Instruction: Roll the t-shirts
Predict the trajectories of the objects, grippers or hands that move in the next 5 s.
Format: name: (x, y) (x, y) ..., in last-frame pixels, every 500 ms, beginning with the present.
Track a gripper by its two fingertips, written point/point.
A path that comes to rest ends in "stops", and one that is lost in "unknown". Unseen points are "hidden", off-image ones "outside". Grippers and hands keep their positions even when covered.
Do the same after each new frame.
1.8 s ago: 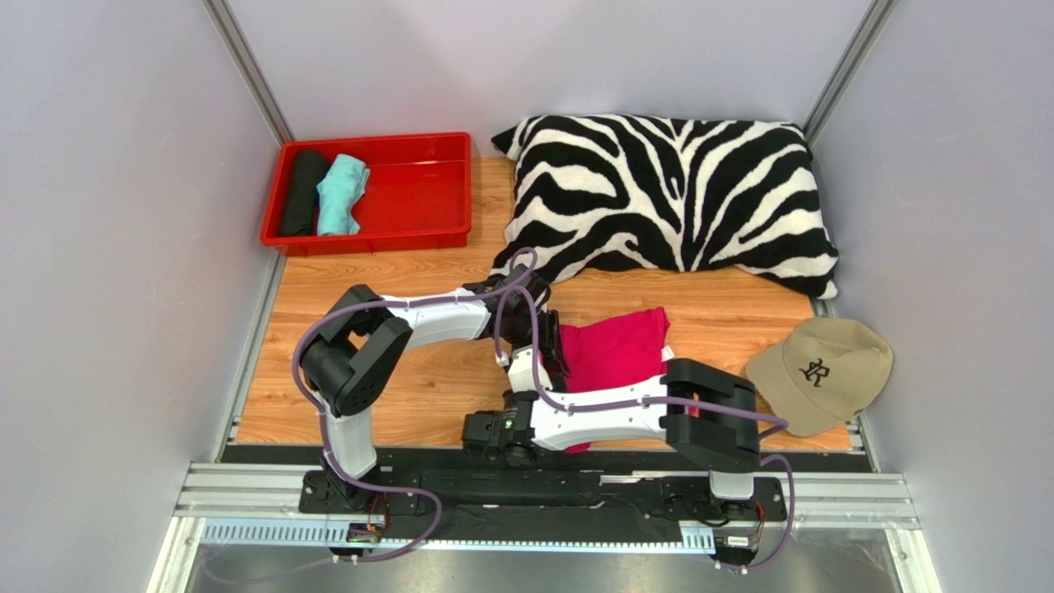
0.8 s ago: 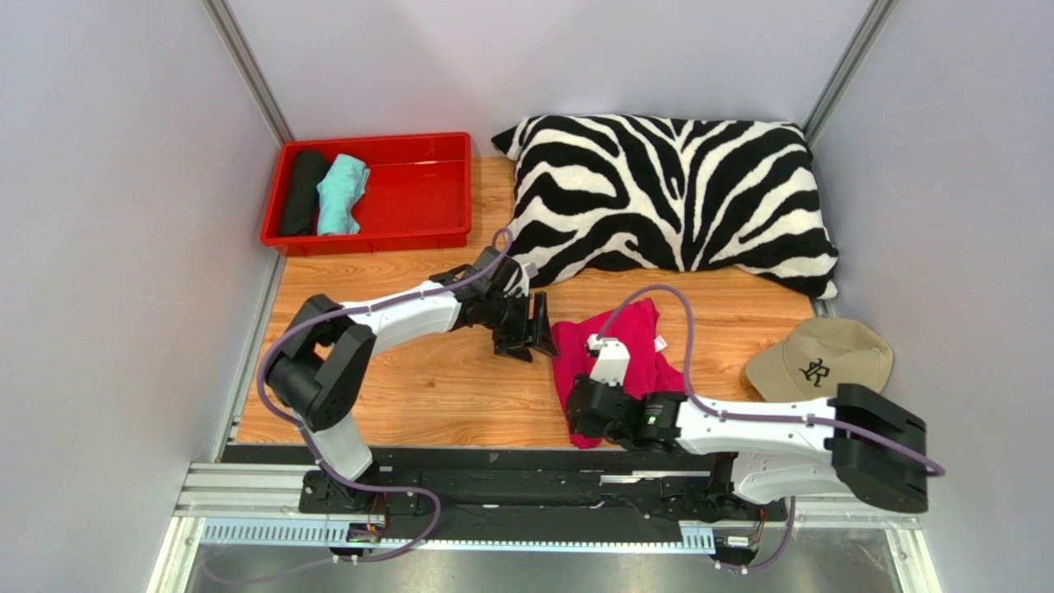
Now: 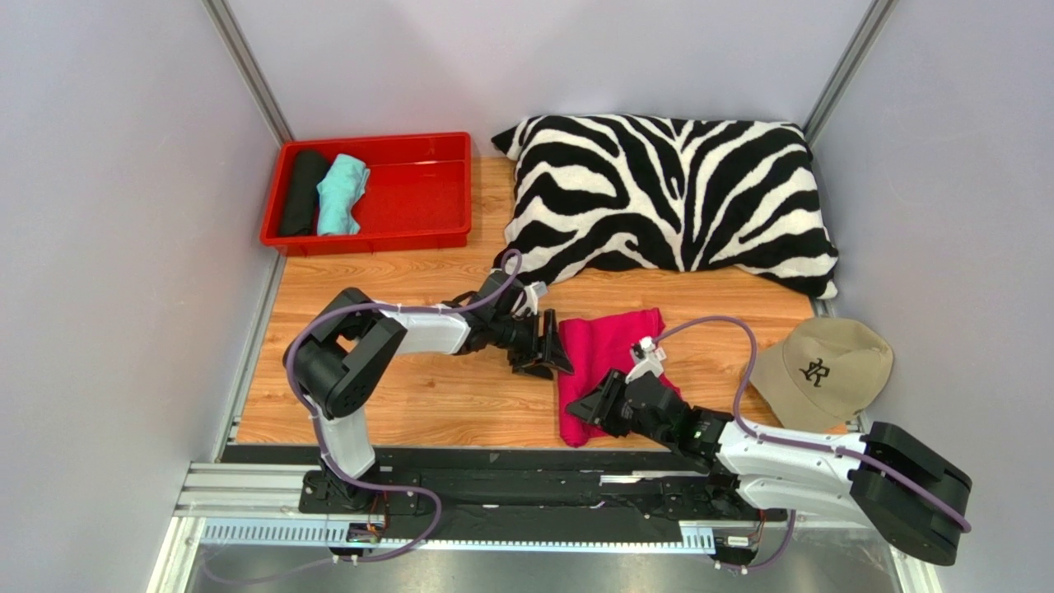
pink t-shirt: (614, 377) (619, 377) (619, 377) (619, 378) (614, 380) (608, 383) (603, 383) (594, 381) (590, 379) stops
robot's left gripper: (554, 376)/(573, 371) (561, 377)/(582, 374) (554, 379)/(577, 376) (553, 379)/(576, 376) (543, 376)/(567, 373) (555, 382)/(575, 379) (571, 381)/(573, 380) (545, 382)/(548, 381) stops
robot's right gripper: (567, 410)/(575, 414) (576, 408)/(595, 416) (564, 404)/(594, 406) (571, 412)/(583, 410) (566, 415)/(574, 416) (564, 420)/(570, 421) (565, 419)/(586, 425) (551, 413)/(562, 412) (558, 427)/(567, 424) (538, 427)/(564, 417) (537, 431)/(562, 420)

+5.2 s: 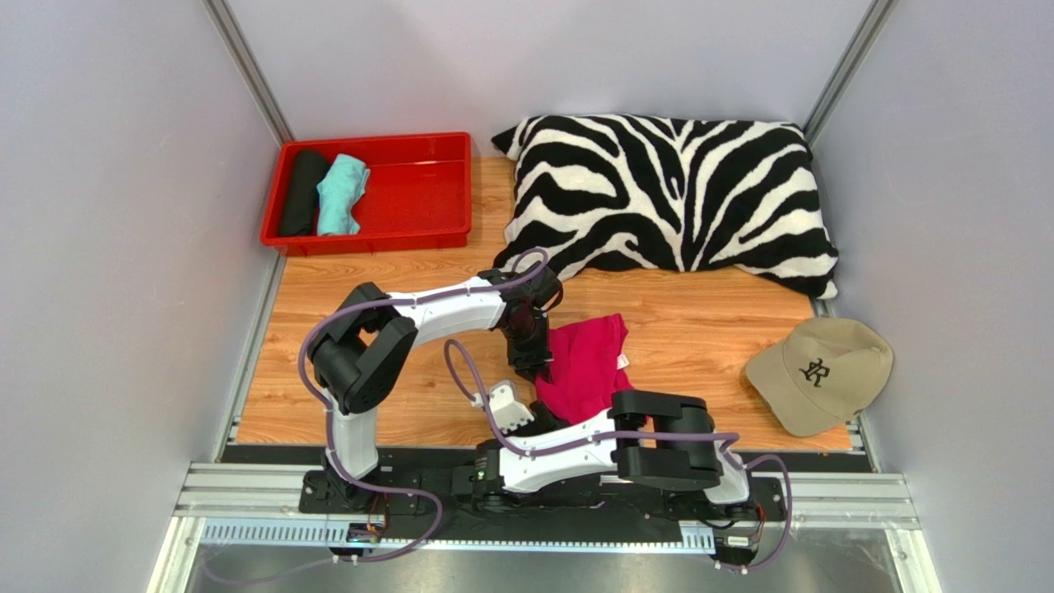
robot's left gripper: (542, 384)/(547, 384) (529, 381)/(556, 379) (516, 366)/(541, 362) (537, 370)/(558, 364) (549, 372)/(569, 368) stops

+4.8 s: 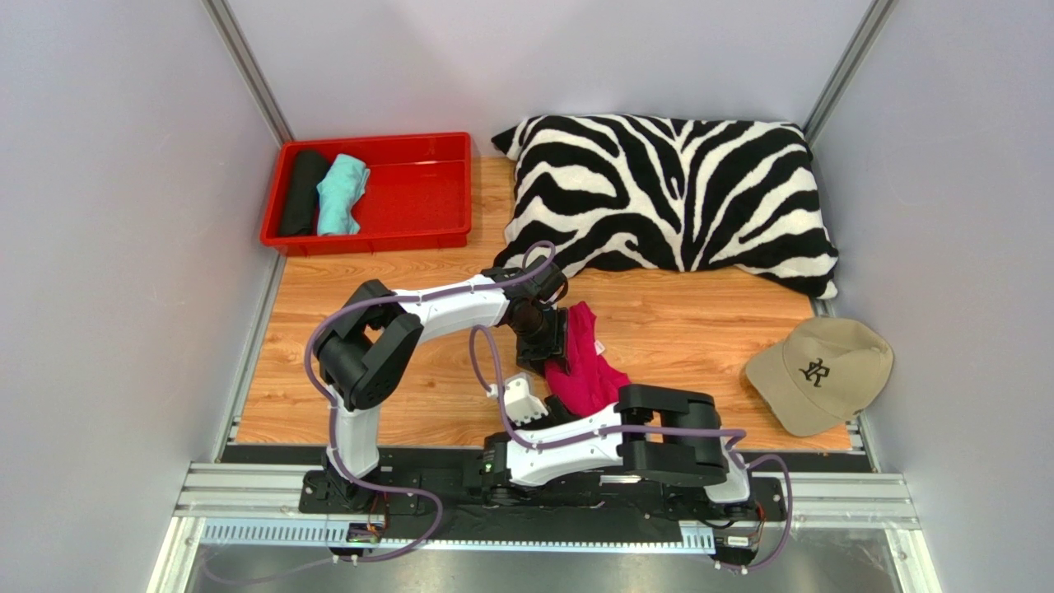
pink t-shirt: (585, 364) (586, 362) (586, 362) (559, 361) (541, 366) (530, 368) (528, 362) (528, 356) stops
robot's left gripper: (546, 375)/(568, 373) (547, 375)/(568, 373) (545, 373)/(570, 371) (522, 371)/(549, 368) (508, 379)/(535, 373) (504, 369)/(527, 361) (505, 363)/(529, 355) (504, 357)/(528, 350) (507, 357)/(531, 350) stops
robot's right gripper: (559, 423)/(581, 415) (567, 419)/(584, 412) (582, 412)/(589, 409) (568, 415)/(574, 413) (540, 410)/(545, 410) (529, 406)/(533, 407) (526, 397)/(536, 403) (544, 388)/(575, 394) (540, 374)/(576, 379) (529, 374)/(565, 379) (521, 368)/(556, 374)

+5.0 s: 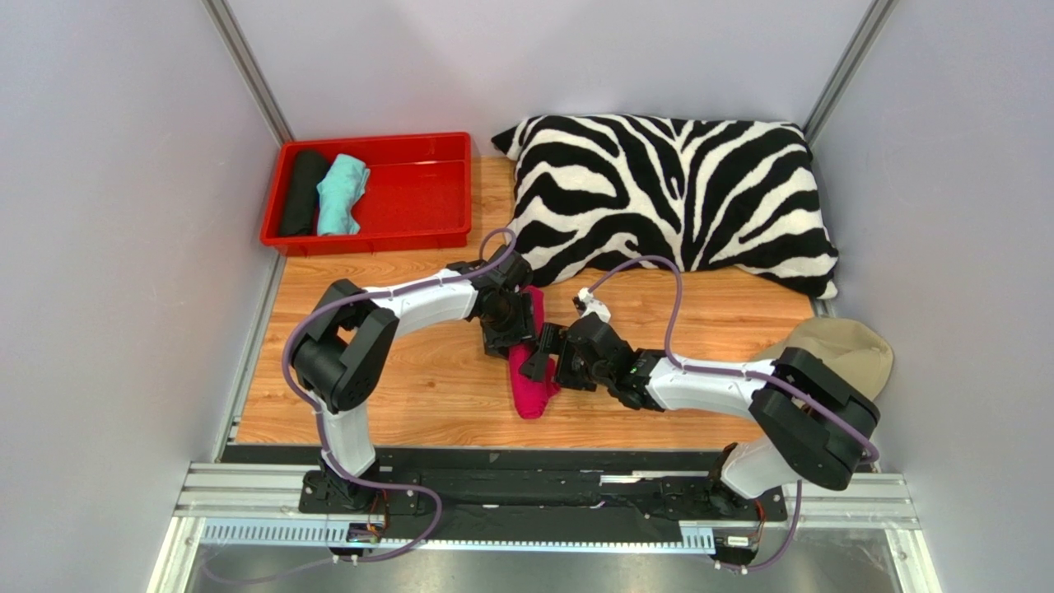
pink t-shirt: (530, 352) (530, 352) (529, 352) (529, 352) (531, 352) (534, 350) (534, 347) (530, 344) (519, 339) (491, 292) (468, 231)
robot's left gripper: (512, 357)/(536, 351) (513, 358)/(538, 352) (511, 353)/(538, 349) (507, 345)/(533, 342) (520, 347)/(536, 345) (524, 344)/(538, 343) (521, 339)/(534, 339) (517, 336)/(530, 336) (507, 330)/(520, 331) (486, 289)/(498, 292) (463, 215)/(473, 219)
robot's right gripper: (521, 369)/(556, 375) (522, 369)/(547, 374) (533, 371)/(539, 373) (532, 372)/(538, 373) (532, 371)/(538, 373) (534, 369)/(541, 370) (535, 364)/(541, 365) (531, 361)/(537, 362) (529, 356)/(560, 359) (565, 336)/(596, 341) (574, 343)/(607, 346)

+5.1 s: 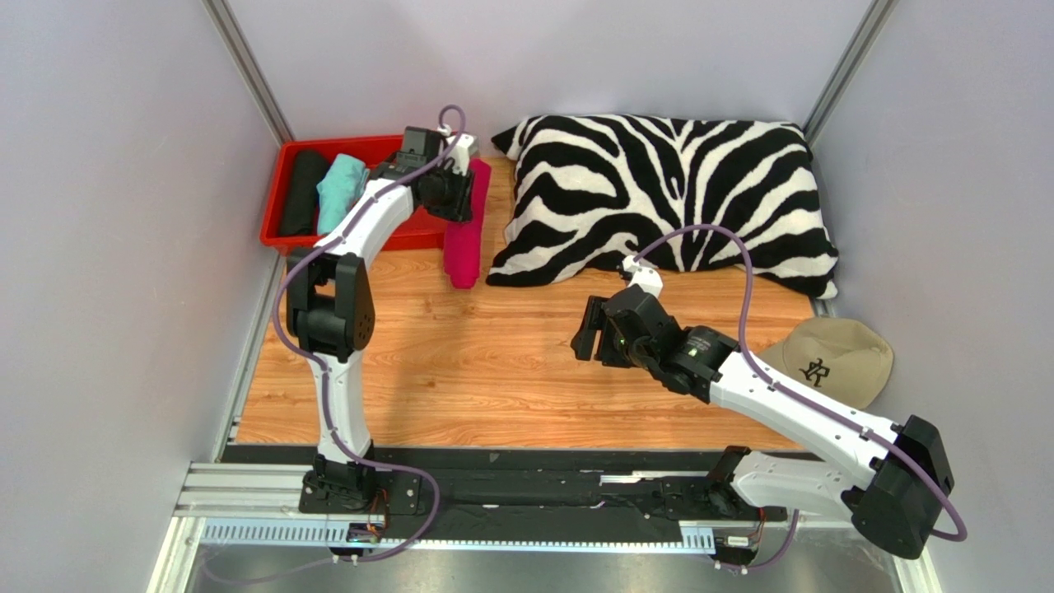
pink t-shirt: (466, 224) (453, 182) (433, 171) (420, 180) (416, 185) (410, 188) (404, 189) stops
robot's left gripper: (459, 213)/(470, 217) (454, 163)/(461, 164) (426, 171)/(431, 169) (416, 181)/(421, 178) (408, 190)/(413, 186) (393, 195)/(405, 185) (382, 199)/(397, 186) (372, 198)/(391, 181) (369, 200)/(388, 181) (384, 190)/(401, 171) (432, 179)/(445, 172)
robot's right gripper: (574, 344)/(606, 347) (570, 352)/(602, 353) (564, 355)/(595, 356) (552, 357)/(582, 357) (550, 356)/(580, 356) (549, 354)/(579, 355) (550, 354)/(580, 355) (549, 355)/(579, 355) (549, 359)/(579, 359) (551, 361)/(580, 361) (555, 365)/(584, 366)

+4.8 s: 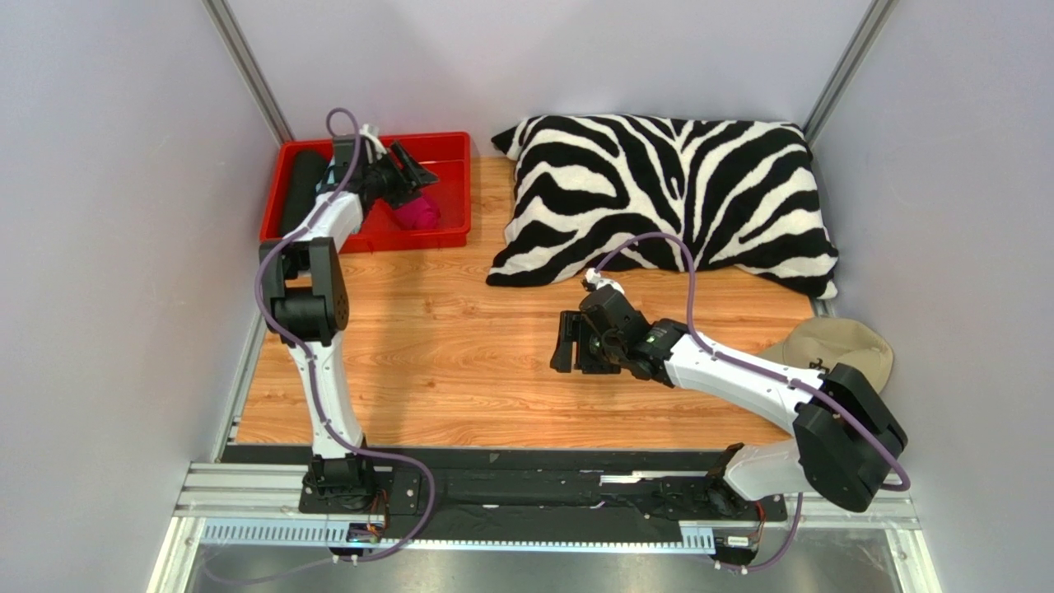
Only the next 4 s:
pink t-shirt: (400, 189) (400, 189) (396, 189) (389, 189) (376, 189) (365, 189) stops
robot's left gripper: (421, 191)/(436, 178) (445, 170)/(451, 167) (448, 216)/(449, 216) (430, 222)/(430, 222) (396, 230)/(396, 230) (369, 234)/(369, 234) (384, 223)/(405, 215) (444, 245)/(477, 242) (469, 316)/(506, 326)
robot's right gripper: (553, 363)/(582, 364) (557, 363)/(585, 363) (561, 367)/(590, 367) (562, 369)/(591, 370) (559, 371)/(587, 372) (559, 372)/(587, 373) (561, 371)/(589, 371) (561, 341)/(602, 341) (583, 332)/(628, 334)

